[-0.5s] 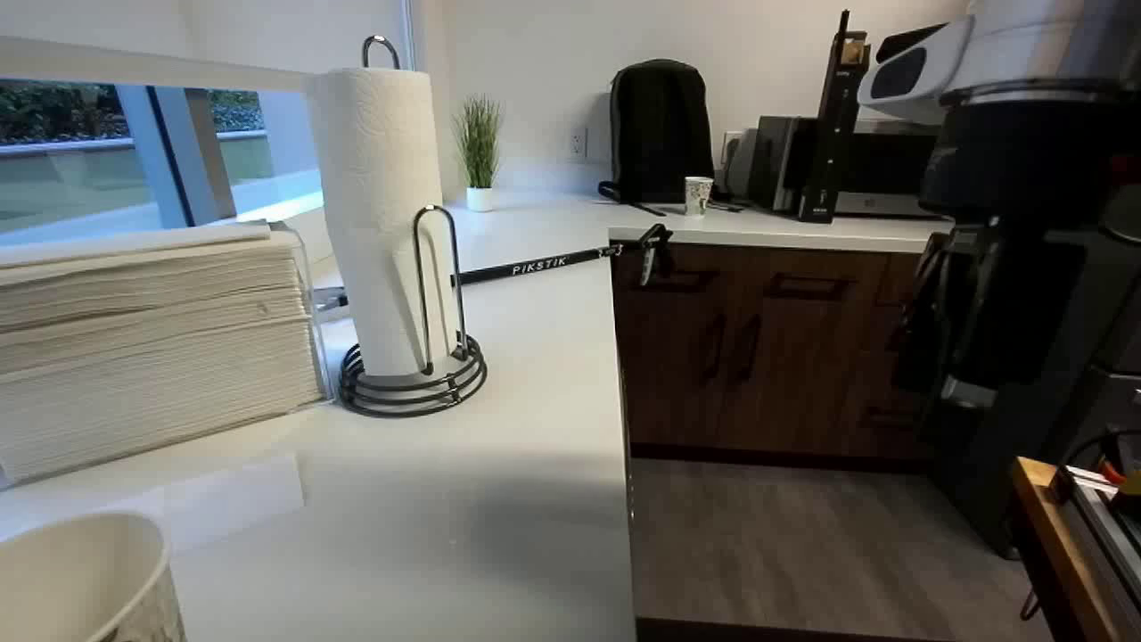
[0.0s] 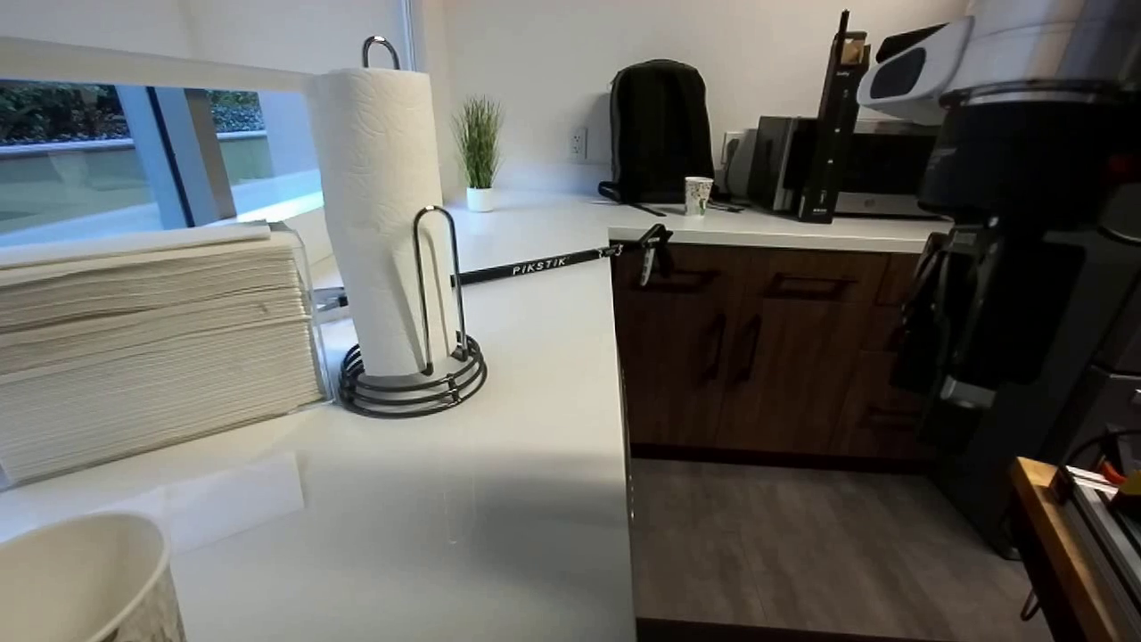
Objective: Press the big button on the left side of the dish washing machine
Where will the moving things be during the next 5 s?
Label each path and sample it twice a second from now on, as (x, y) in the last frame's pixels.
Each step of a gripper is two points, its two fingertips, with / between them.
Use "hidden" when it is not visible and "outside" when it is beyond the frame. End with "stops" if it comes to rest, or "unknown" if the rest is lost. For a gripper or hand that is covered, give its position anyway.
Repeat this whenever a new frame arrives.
gripper: (903, 390)/(934, 445) (830, 343)/(875, 399) (746, 358)/(801, 411) (733, 373)/(787, 424) (733, 403)/(772, 446) (706, 425)/(713, 440) (683, 461)/(684, 462) (663, 475)/(663, 476) (648, 479)/(648, 479) (638, 479)/(638, 479) (638, 479)/(638, 480)

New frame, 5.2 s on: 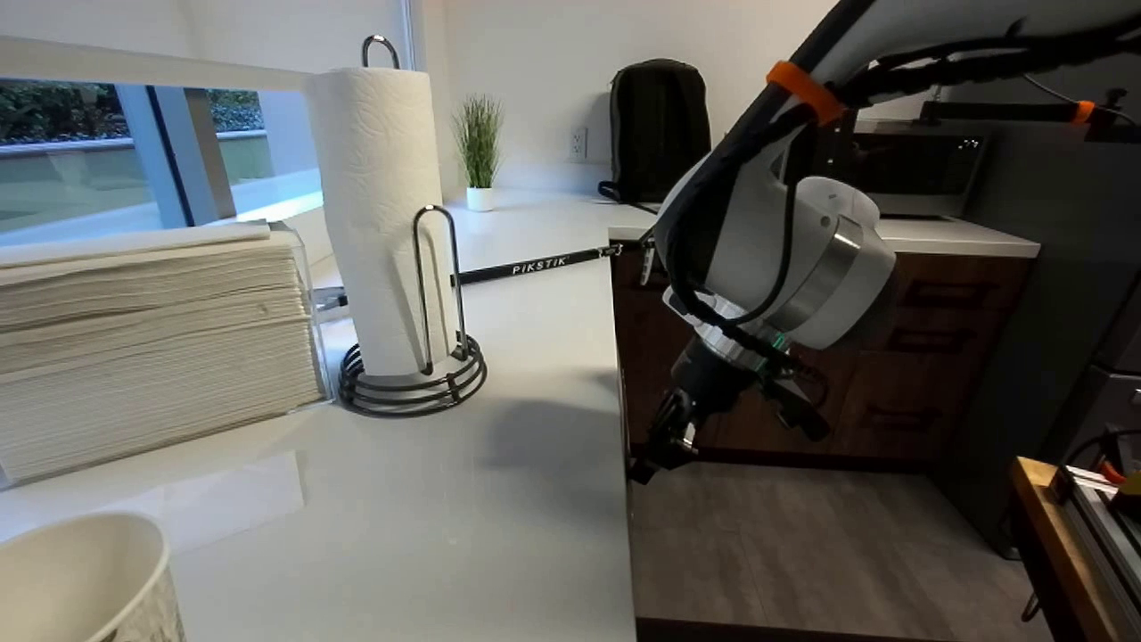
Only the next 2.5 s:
gripper: (637, 479)/(637, 480) (636, 482)/(636, 482) (640, 487)/(640, 488) (706, 529)/(707, 530) (731, 467)/(736, 476) (721, 336)/(722, 361)

